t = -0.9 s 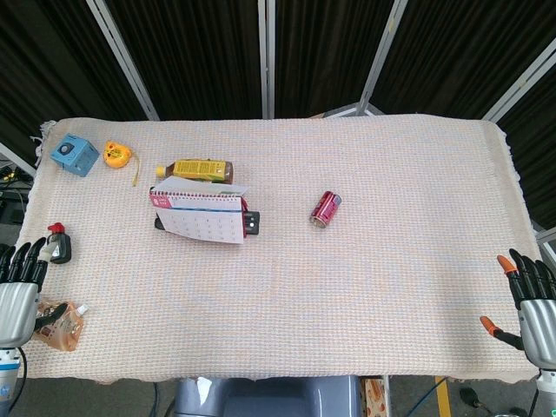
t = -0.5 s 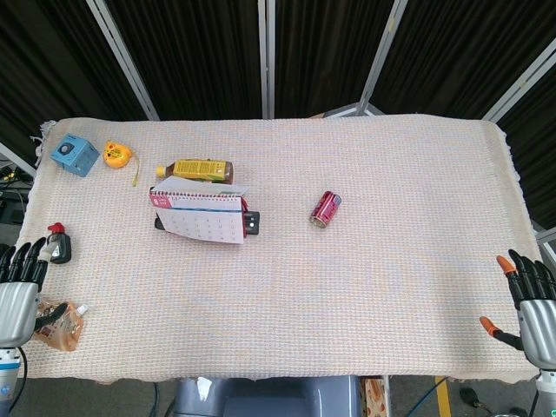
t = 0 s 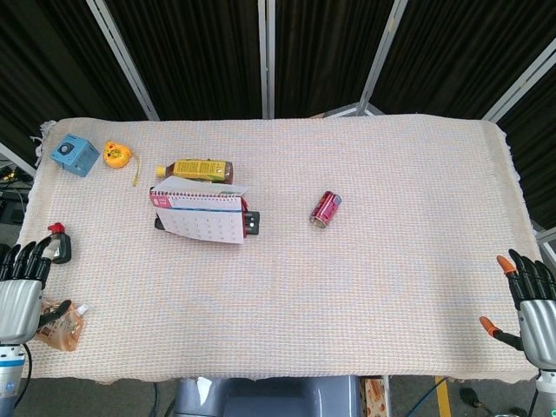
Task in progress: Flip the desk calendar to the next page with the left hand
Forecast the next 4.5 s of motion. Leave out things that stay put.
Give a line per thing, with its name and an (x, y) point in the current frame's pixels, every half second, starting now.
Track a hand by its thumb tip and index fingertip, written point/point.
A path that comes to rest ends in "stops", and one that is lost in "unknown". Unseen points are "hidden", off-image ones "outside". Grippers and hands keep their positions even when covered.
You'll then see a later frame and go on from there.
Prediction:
spiral-bound desk calendar: (202, 211) (202, 211) (202, 211) (202, 211) (202, 213) (202, 212) (202, 211) (198, 201) (197, 192) (201, 201)
left robot hand: (69, 301)/(57, 242) (87, 273)/(94, 243) (117, 260)/(126, 233) (145, 253)/(154, 228) (159, 252)/(167, 227) (170, 247)/(179, 226) (177, 241)/(190, 226) (179, 228)/(188, 200) (178, 229)/(190, 177) (176, 231)/(190, 175)
right robot hand: (481, 318)/(499, 257) (480, 319)/(499, 257) (484, 318)/(504, 256) (488, 316)/(510, 254) (488, 316)/(511, 254) (487, 317)/(509, 255) (486, 317)/(508, 255) (488, 316)/(510, 255) (494, 313)/(518, 251) (498, 311)/(522, 249)

